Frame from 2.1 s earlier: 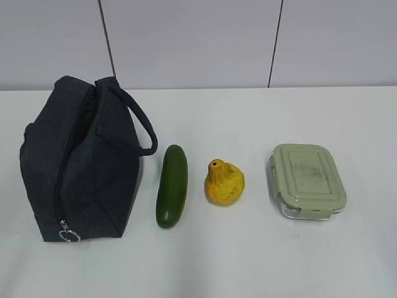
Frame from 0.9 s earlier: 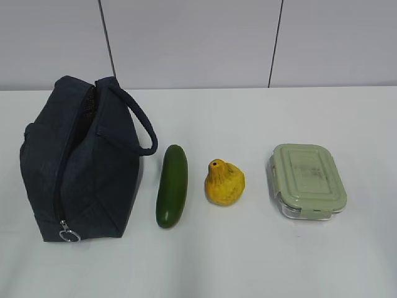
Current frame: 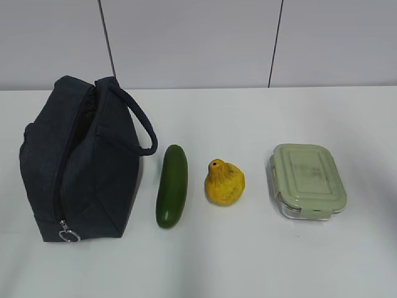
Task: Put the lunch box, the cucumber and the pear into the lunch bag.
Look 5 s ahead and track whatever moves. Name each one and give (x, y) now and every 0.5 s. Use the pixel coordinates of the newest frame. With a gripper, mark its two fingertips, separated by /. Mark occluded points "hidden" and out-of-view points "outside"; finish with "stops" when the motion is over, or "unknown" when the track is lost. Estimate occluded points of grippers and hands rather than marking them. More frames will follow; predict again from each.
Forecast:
robot's right gripper: outside (355, 104)/(395, 100) (357, 101)/(389, 109) (352, 115)/(383, 124) (341, 129)/(368, 143) (343, 136)/(370, 148) (346, 151)/(373, 161) (342, 164)/(365, 176) (335, 171)/(356, 186) (331, 165)/(351, 180) (328, 164)/(347, 179)

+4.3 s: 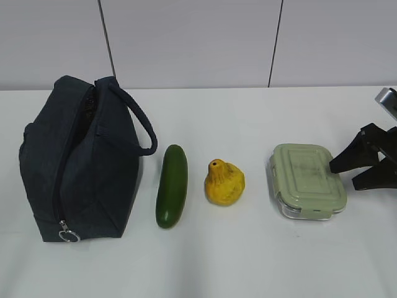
lunch box with green lid: (308, 181) (308, 181) (308, 181) (306, 181) (304, 181) (301, 180) (301, 180) (301, 180) (300, 180) (299, 177) (299, 174)
robot's right gripper: (335, 171)/(356, 186) (329, 159)/(348, 174) (323, 177)/(339, 191) (320, 176)/(335, 190) (316, 177)/(329, 192) (316, 177)/(327, 189) (316, 177)/(326, 189) (316, 176)/(325, 187) (314, 176)/(324, 188) (313, 173)/(322, 185) (312, 169)/(321, 180)

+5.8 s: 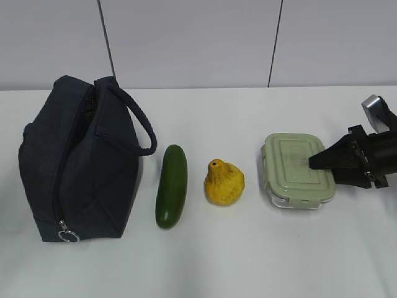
dark blue lunch bag: (82, 161) (82, 161) (84, 160) (92, 155) (107, 154) (125, 154) (118, 151) (115, 148) stops
green cucumber: (172, 186) (172, 186) (172, 186) (172, 187) (176, 187) (183, 188) stops
lunch box with green lid: (298, 171) (298, 171) (299, 170) (299, 169) (302, 155) (306, 135) (301, 119) (271, 102) (223, 69) (182, 60) (169, 74)
robot's left gripper: outside (2, 129)/(22, 123) (30, 146)/(43, 142) (45, 136)/(45, 136) (84, 121)/(84, 121) (93, 126)/(93, 126) (84, 118)/(84, 118) (82, 113)/(83, 113) (82, 113)/(83, 113) (84, 111)/(85, 111) (85, 111)/(85, 111)
robot's right gripper: (313, 166)/(322, 178) (313, 166)/(322, 178) (313, 166)/(322, 178) (313, 166)/(322, 178) (316, 153)/(325, 164) (321, 132)/(330, 144) (315, 115)/(324, 128) (286, 97)/(295, 111) (238, 59)/(247, 75) (198, 58)/(209, 74) (182, 71)/(195, 85)

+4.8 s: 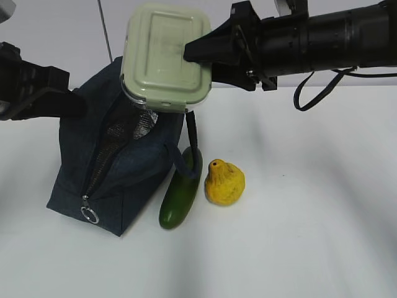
dark blue lunch bag: (117, 147) (114, 147) (112, 146) (114, 146) (117, 142) (121, 140) (129, 150) (135, 153) (131, 154) (119, 156) (111, 160)
green cucumber: (182, 188) (182, 188) (182, 188) (182, 188) (185, 189) (189, 190) (188, 190) (193, 190) (194, 190) stops
lunch box with green lid: (166, 58) (172, 92) (177, 127) (170, 130) (157, 122) (143, 119) (141, 135) (146, 150) (140, 161) (132, 167) (125, 167)
robot's left gripper: (84, 111)/(85, 111) (86, 109)/(87, 109) (91, 103)/(92, 102) (105, 105)/(105, 104) (112, 102)/(113, 102) (115, 97)/(116, 97) (122, 92)/(123, 92) (121, 96)/(122, 95) (107, 102)/(108, 102) (88, 111)/(88, 111) (78, 123)/(79, 123)
robot's right gripper: (188, 54)/(200, 70) (183, 91)/(197, 103) (190, 118)/(204, 126) (185, 121)/(201, 128) (175, 122)/(191, 128) (149, 110)/(167, 116) (151, 134)/(169, 139) (149, 137)/(172, 142) (147, 120)/(172, 122) (219, 132)/(234, 125) (229, 135)/(243, 128)

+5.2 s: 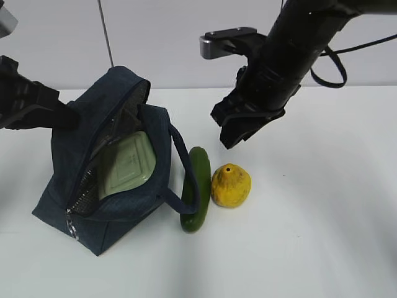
dark blue lunch bag: (108, 161) (105, 164) (105, 164) (105, 165) (105, 165) (105, 165) (105, 165) (105, 165) (106, 165) (104, 167) (99, 171)
yellow pear: (231, 186) (231, 186) (231, 186) (230, 185) (233, 180) (237, 148) (205, 119) (147, 111) (134, 145) (129, 170) (121, 173)
lunch box with green lid: (122, 167) (118, 168) (118, 168) (118, 168) (118, 168) (118, 168) (118, 168) (118, 168) (119, 169) (118, 169) (114, 170)
robot's left gripper: (77, 123)/(78, 123) (76, 130)/(76, 130) (75, 130)/(76, 130) (75, 131)/(76, 131) (75, 131)/(76, 131) (75, 131)/(76, 131) (75, 131)/(76, 131) (76, 132)/(76, 132) (77, 135)/(77, 135) (78, 137)/(78, 137) (60, 149)/(61, 149)
robot's right gripper: (224, 144)/(238, 137) (218, 167)/(237, 156) (220, 181)/(238, 170) (220, 177)/(234, 168) (224, 177)/(236, 169) (230, 139)/(242, 132) (215, 93)/(229, 87) (149, 78)/(164, 76) (138, 115)/(153, 110) (136, 98)/(162, 90) (192, 114)/(216, 106)

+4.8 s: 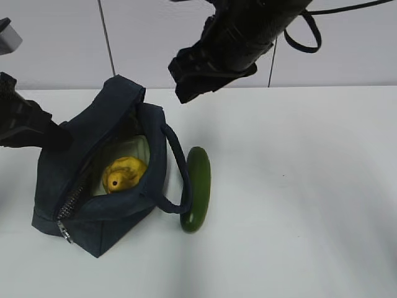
dark blue lunch bag: (102, 169) (94, 174) (91, 175) (90, 176) (90, 176) (90, 176) (90, 176) (90, 176) (90, 176) (92, 172) (92, 170)
green cucumber: (197, 189) (197, 189) (197, 189) (197, 189) (198, 190) (208, 190) (223, 196) (229, 199) (239, 156) (183, 118) (121, 112)
yellow pear: (125, 176) (116, 170) stops
robot's left gripper: (68, 144)/(68, 144) (50, 157)/(51, 157) (35, 164)/(36, 164) (34, 167)/(35, 167) (34, 169)/(34, 169) (34, 170)/(34, 170) (35, 171)/(35, 171) (35, 171)/(35, 171) (35, 169)/(36, 169) (43, 164)/(43, 164) (42, 135)/(43, 135)
robot's right gripper: (181, 98)/(207, 89) (193, 142)/(217, 135) (183, 150)/(212, 146) (183, 161)/(211, 159) (185, 172)/(213, 170) (197, 174)/(225, 169) (206, 186)/(233, 180) (210, 187)/(232, 182) (216, 145)/(239, 138) (188, 77)/(214, 77) (94, 61)/(122, 72)

